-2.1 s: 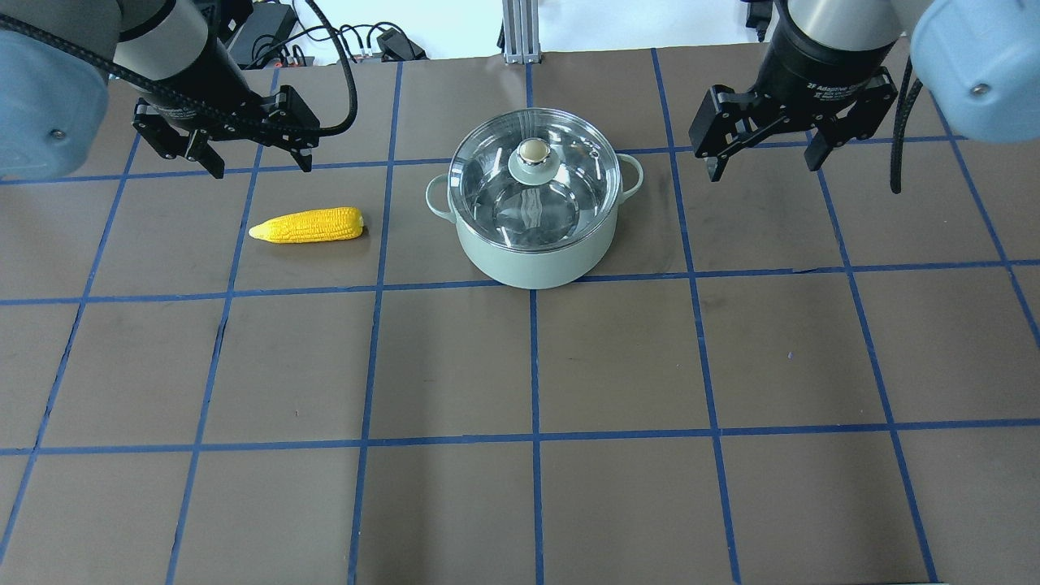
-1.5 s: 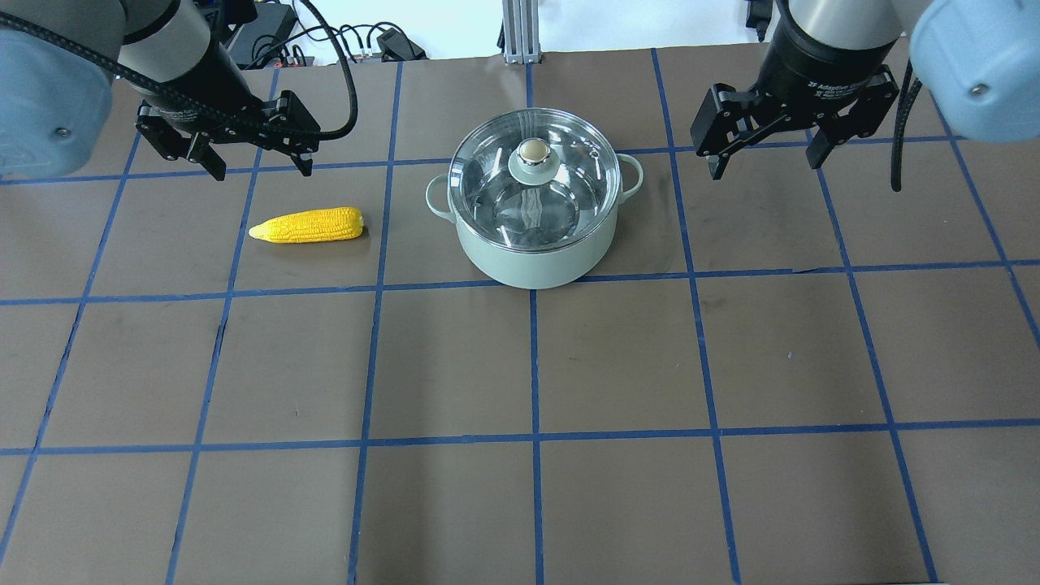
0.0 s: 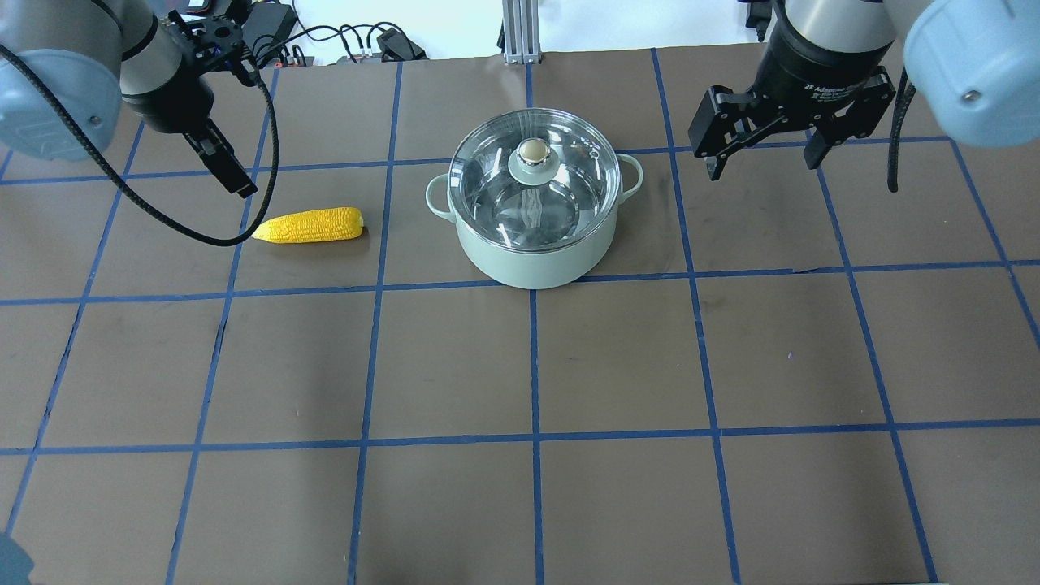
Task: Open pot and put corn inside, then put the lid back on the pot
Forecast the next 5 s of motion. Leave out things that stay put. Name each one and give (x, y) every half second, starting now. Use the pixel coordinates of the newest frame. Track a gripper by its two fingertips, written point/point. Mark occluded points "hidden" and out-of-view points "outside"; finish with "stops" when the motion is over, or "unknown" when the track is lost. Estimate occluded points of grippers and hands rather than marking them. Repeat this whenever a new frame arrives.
yellow corn cob: (307, 226) (307, 226) (307, 226) (307, 226) (307, 226) (307, 226) (303, 225) (298, 223) (282, 202) (306, 148) (386, 132)
glass pot lid with knob: (533, 177) (533, 177) (533, 177) (533, 177) (533, 177) (533, 177) (532, 173) (532, 169) (551, 158) (640, 156) (700, 170)
robot's left gripper: (220, 145)/(251, 190) (235, 152)/(253, 199) (267, 177)/(277, 220) (284, 200)/(290, 241) (292, 212)/(297, 251) (294, 209)/(298, 249) (297, 210)/(301, 248) (298, 218)/(301, 244) (275, 200)/(278, 220) (283, 138)/(288, 160) (392, 126)/(402, 145)
robot's right gripper: (716, 172)/(805, 162) (706, 143)/(791, 129) (603, 109)/(677, 105) (515, 139)/(580, 142) (509, 150)/(572, 153) (512, 155)/(569, 157) (522, 157)/(558, 158) (519, 147)/(553, 148) (533, 129)/(570, 128) (618, 120)/(662, 118) (683, 144)/(731, 139)

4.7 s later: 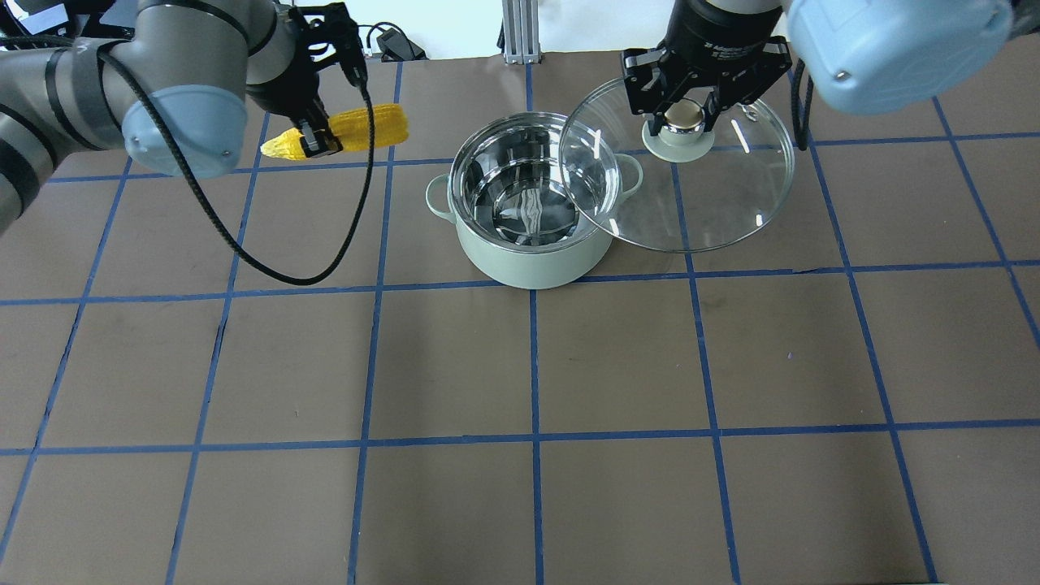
yellow corn cob: (336, 133) (425, 130) (503, 141) (517, 158) (530, 176) (532, 192) (536, 200) stops
glass pot lid with knob: (676, 161) (718, 177) (747, 189) (747, 189) (746, 190) (746, 190) (742, 182) (709, 157) (613, 153) (553, 165) (525, 174)
robot's left gripper: (329, 129)/(335, 149) (425, 119)/(437, 138) (489, 141)/(502, 159) (506, 167)/(517, 183) (516, 174)/(527, 191) (503, 153)/(535, 194) (448, 138)/(488, 182) (325, 122)/(377, 155) (259, 133)/(329, 146) (243, 166)/(322, 163) (246, 178)/(324, 173)
robot's right gripper: (656, 128)/(702, 124) (706, 153)/(754, 147) (727, 154)/(775, 148) (725, 155)/(773, 148) (725, 155)/(773, 148) (725, 156)/(773, 149) (724, 153)/(772, 146) (699, 123)/(745, 117) (595, 121)/(636, 117) (531, 134)/(568, 134) (511, 149)/(545, 148)

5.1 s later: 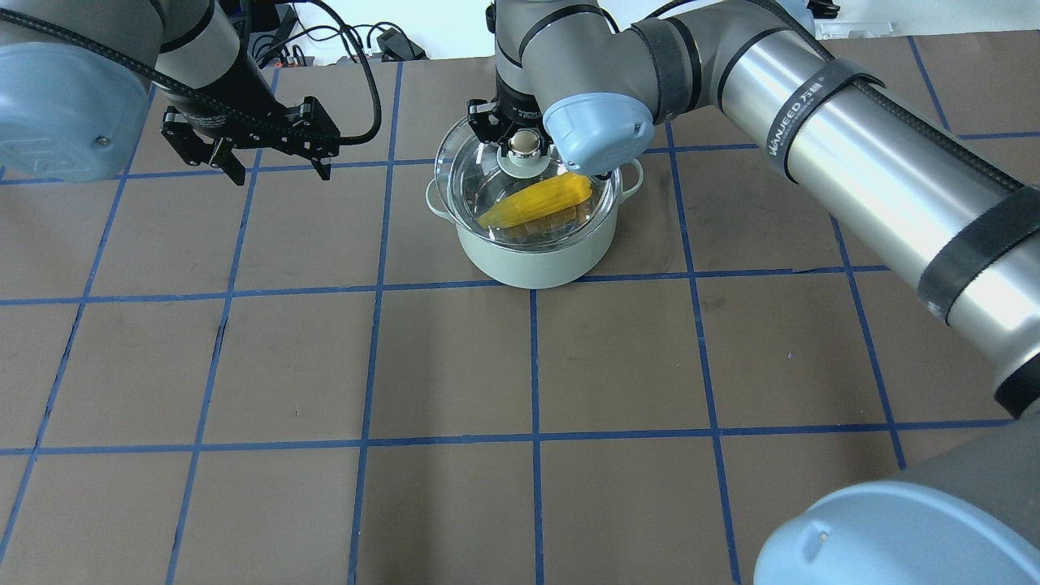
robot's right gripper: (510, 150)/(544, 149) (512, 152)/(546, 150) (515, 153)/(549, 151) (517, 156)/(551, 153) (517, 159)/(551, 156) (517, 158)/(551, 155) (518, 157)/(551, 153) (518, 158)/(552, 155) (515, 159)/(555, 155) (513, 138)/(578, 133) (619, 124)/(699, 119)

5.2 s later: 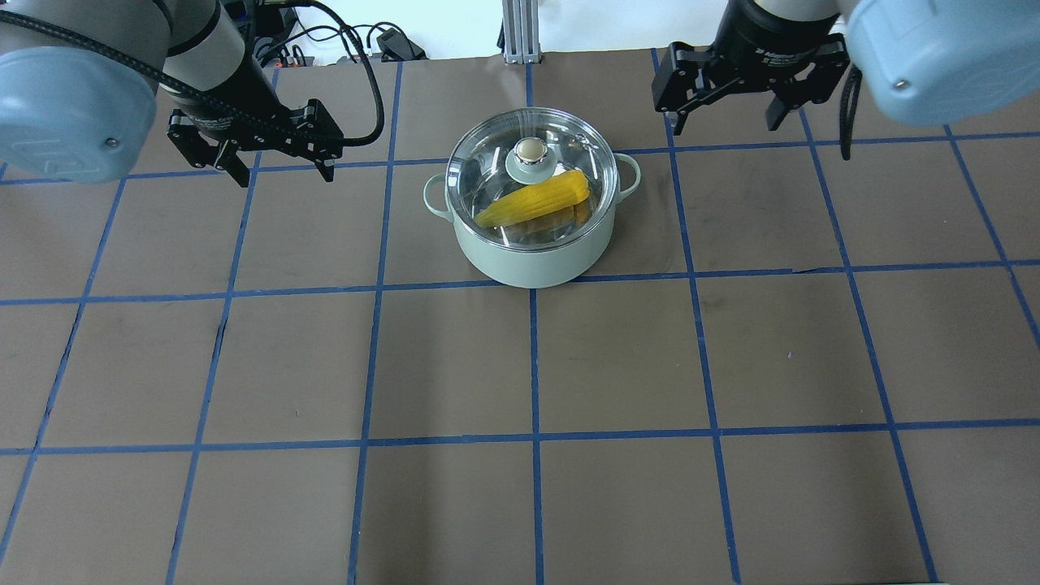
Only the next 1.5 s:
robot's right gripper: (677, 127)/(764, 123) (708, 150)/(801, 145) stops

